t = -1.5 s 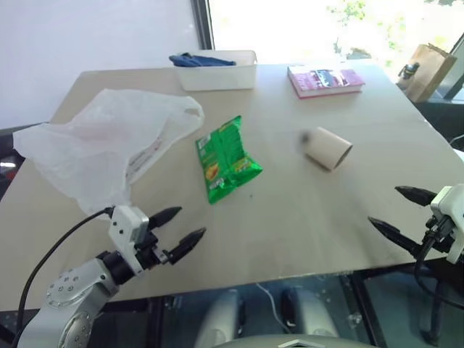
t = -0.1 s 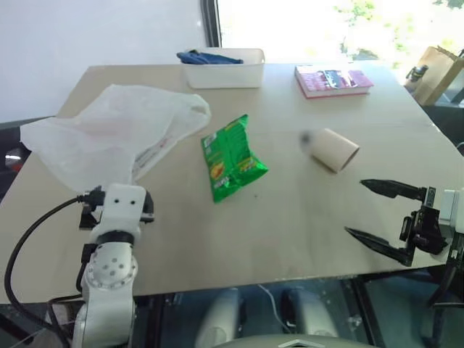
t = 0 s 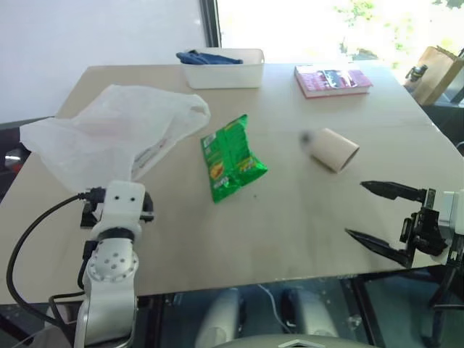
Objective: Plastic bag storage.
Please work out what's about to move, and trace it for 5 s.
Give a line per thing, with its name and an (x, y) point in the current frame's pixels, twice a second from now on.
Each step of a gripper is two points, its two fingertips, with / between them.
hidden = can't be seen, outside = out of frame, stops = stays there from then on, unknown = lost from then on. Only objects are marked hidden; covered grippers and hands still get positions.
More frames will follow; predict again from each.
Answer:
white plastic bag: (112, 140) (117, 141) (121, 143) (124, 144) (131, 139) (152, 149) (157, 159) (128, 170) (125, 165) (178, 134) (225, 126)
green snack packet: (231, 159) (228, 160) (226, 161) (226, 162) (230, 158) (234, 140) (224, 148) (199, 173) (181, 187) (216, 165) (273, 144)
beige cup: (334, 150) (332, 149) (330, 148) (328, 147) (328, 147) (326, 146) (326, 146) (322, 144) (324, 144) (327, 144) (318, 142)
left gripper: (105, 175)/(142, 179) (116, 164)/(141, 167) (127, 153)/(141, 156) (136, 144)/(139, 146) (162, 139)/(165, 142) (202, 150)/(205, 152) (214, 163)/(217, 165) (212, 165)/(215, 167) (199, 141)/(203, 144) (251, 84)/(254, 86) (244, 115)/(248, 117)
right gripper: (344, 229)/(360, 183) (303, 202)/(318, 168) (262, 175)/(276, 152) (233, 157)/(239, 152) (238, 147)/(242, 145) (242, 128)/(246, 126) (231, 135)/(235, 133) (199, 159)/(202, 156) (181, 155)/(183, 151) (264, 102)/(270, 101) (283, 152)/(301, 148)

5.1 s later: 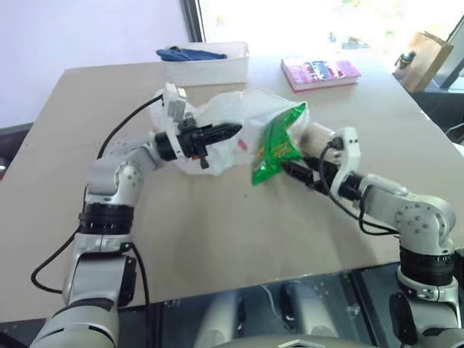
white plastic bag: (227, 131) (221, 131) (216, 131) (216, 132) (215, 131) (204, 147) (206, 147) stops
green snack packet: (276, 145) (263, 138) (250, 132) (241, 129) (225, 138) (196, 172) (204, 170) (212, 169) (218, 169) (218, 167) (211, 161)
beige cup: (323, 144) (325, 144) (326, 144) (325, 143) (322, 142) (323, 144) (325, 144) (326, 144) (328, 139) (314, 128) (257, 145)
left gripper: (239, 124)/(243, 126) (230, 131)/(234, 133) (221, 137)/(225, 139) (229, 136)/(232, 138) (253, 114)/(257, 116) (224, 129)/(228, 131) (224, 128)/(227, 130) (224, 126)/(227, 128) (219, 128)/(222, 130) (221, 123)/(225, 125) (236, 148)/(239, 151)
right gripper: (281, 165)/(299, 157) (269, 150)/(281, 144) (257, 136)/(263, 132) (246, 127)/(250, 125) (232, 133)/(235, 130) (205, 159)/(210, 146) (254, 158)/(264, 147) (304, 157)/(317, 148) (321, 151)/(330, 146) (308, 150)/(315, 146) (258, 166)/(265, 162)

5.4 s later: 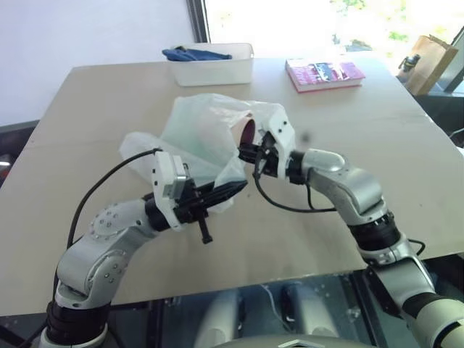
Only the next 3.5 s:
white plastic bag: (204, 146) (185, 155) (190, 159) (189, 158) (202, 134) (243, 86) (299, 80) (291, 131)
green snack packet: (191, 151) (190, 173) (192, 173) (191, 180) (201, 160) (235, 112) (291, 104) (291, 138)
beige cup: (227, 129) (181, 128) (180, 139) (180, 140) (207, 135) (273, 118) (325, 88) (320, 122)
left gripper: (244, 180)/(248, 182) (242, 175)/(246, 178) (234, 157)/(237, 159) (231, 149)/(234, 151) (226, 144)/(230, 146) outside (196, 50)/(205, 54) (215, 141)/(239, 150)
right gripper: (231, 150)/(236, 146) (186, 148)/(193, 144) (220, 178)/(231, 147) (239, 145)/(257, 122) (249, 126)/(262, 112) outside (390, 31)/(398, 31) (349, 154)/(370, 153)

